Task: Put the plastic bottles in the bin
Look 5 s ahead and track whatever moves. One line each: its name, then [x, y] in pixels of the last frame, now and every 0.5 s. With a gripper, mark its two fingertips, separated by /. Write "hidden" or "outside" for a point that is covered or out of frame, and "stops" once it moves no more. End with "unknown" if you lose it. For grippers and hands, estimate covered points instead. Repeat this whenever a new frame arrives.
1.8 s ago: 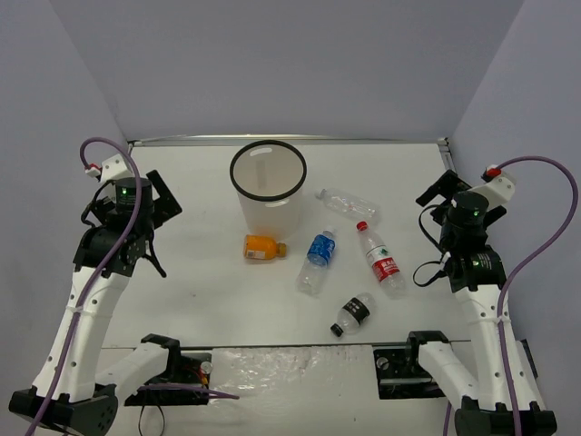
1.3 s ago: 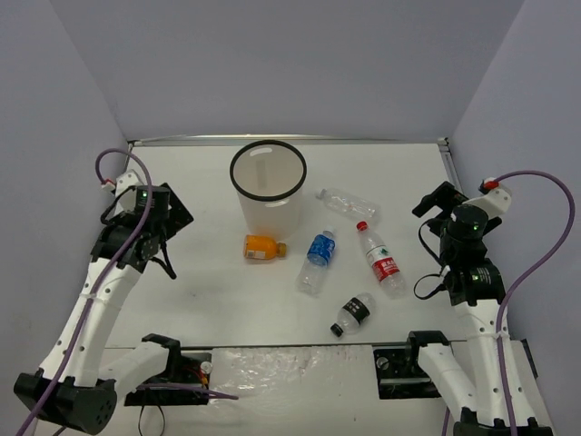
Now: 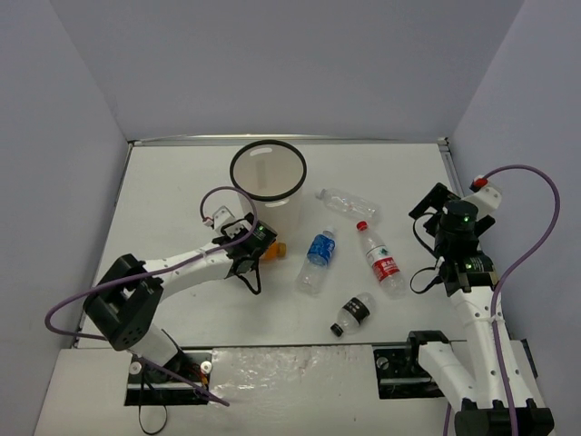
orange juice bottle: [264, 248] [267, 253] [263, 250] [265, 211] [262, 182] hidden hidden hidden hidden hidden hidden
red-label bottle with red cap: [381, 260] [381, 260] [381, 260] [381, 260] [381, 260] [381, 260] [381, 260] [355, 223] [299, 144] [266, 132] [262, 168]
robot's left gripper: [241, 256]/[264, 235] [247, 253]/[263, 237] [240, 242]/[257, 232] [250, 197]/[273, 197] [237, 151]/[259, 149] [242, 136]/[278, 137] [205, 158]/[243, 157] [162, 220]/[199, 211] [176, 228]/[211, 221] [182, 232]/[216, 227] [186, 235]/[219, 229]
robot's right gripper: [423, 203]/[455, 224] [423, 204]/[455, 225] [425, 204]/[457, 225] [419, 205]/[451, 225] [405, 211]/[438, 227] [383, 231]/[414, 242] [363, 248]/[394, 252] [371, 244]/[388, 246] [343, 133]/[360, 128] [230, 130]/[242, 121] [239, 150]/[263, 135]

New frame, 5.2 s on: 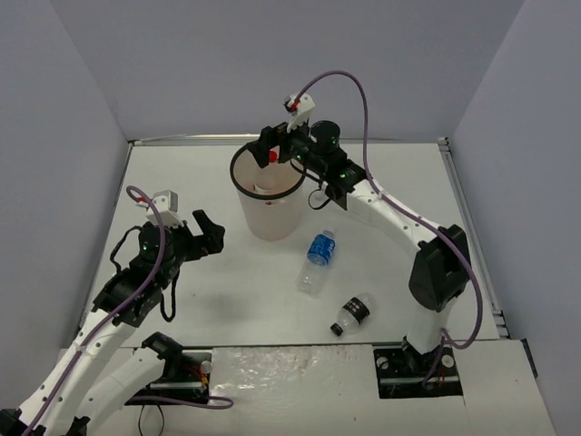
red-label bottle with red cap: [267, 184] [277, 197] stops
blue-label bottle: [317, 261] [317, 261] [317, 261] [319, 259] [324, 251] [340, 209] [292, 132] [269, 135] [261, 171] [260, 178] [260, 178]
robot's left gripper: [191, 235]/[223, 228] [242, 245]/[274, 250] [299, 248]/[330, 263] [311, 247]/[339, 263] [312, 252]/[328, 261] [329, 207]/[349, 220] [288, 131]/[312, 139] [258, 124]/[280, 128] [249, 139]/[283, 145] [189, 150]/[231, 153] [154, 225]/[193, 216]
robot's right gripper: [247, 145]/[275, 130] [375, 135]/[413, 148] [410, 204]/[445, 224] [413, 208]/[449, 227] [414, 210]/[450, 229] [425, 212]/[460, 234] [416, 213]/[451, 233] [408, 215]/[443, 233] [397, 216]/[432, 232] [351, 261]/[382, 273] [344, 297]/[376, 310]

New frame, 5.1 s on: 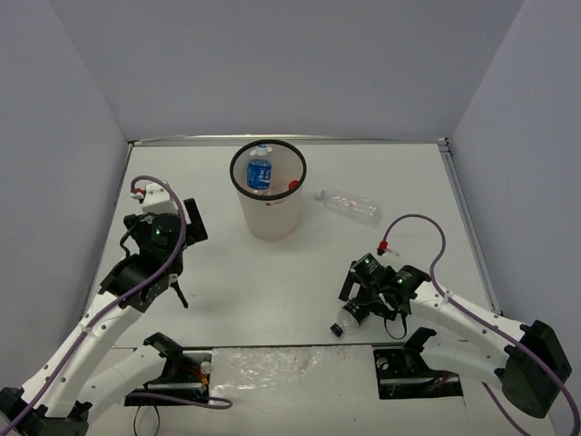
small black-label bottle: [353, 314] [346, 295] [310, 180] [275, 174] hidden hidden hidden hidden hidden hidden hidden
clear unlabelled bottle: [350, 205] [350, 205] hidden hidden hidden [350, 205] [350, 205] [353, 204] [356, 183] [319, 98] [262, 122]
robot's left gripper: [154, 228]/[192, 217] [148, 231]/[185, 218] [153, 234]/[190, 222] [151, 234]/[188, 222] [149, 235]/[186, 221] [143, 236]/[180, 221] [137, 239]/[171, 222] [142, 240]/[174, 222] [145, 239]/[177, 222] [151, 239]/[182, 223] [150, 240]/[181, 223]
robot's right gripper: [343, 299]/[375, 312] [342, 289]/[361, 296] [302, 166]/[326, 165] [259, 160]/[283, 151] [307, 121]/[345, 109] [370, 159]/[396, 146] [328, 192]/[345, 175] [334, 208]/[350, 192] [347, 186]/[358, 177] [296, 82]/[318, 74] [243, 108]/[261, 103]

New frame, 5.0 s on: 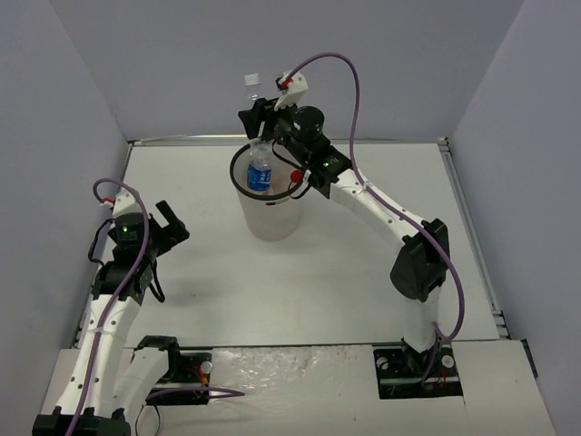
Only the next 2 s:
clear unlabelled bottle: [258, 124] [268, 151] [259, 167] stops
robot's right gripper: [243, 112]/[261, 107] [254, 137]/[276, 131] [254, 145]/[284, 138] [324, 122]/[362, 126] [389, 213]/[420, 231]

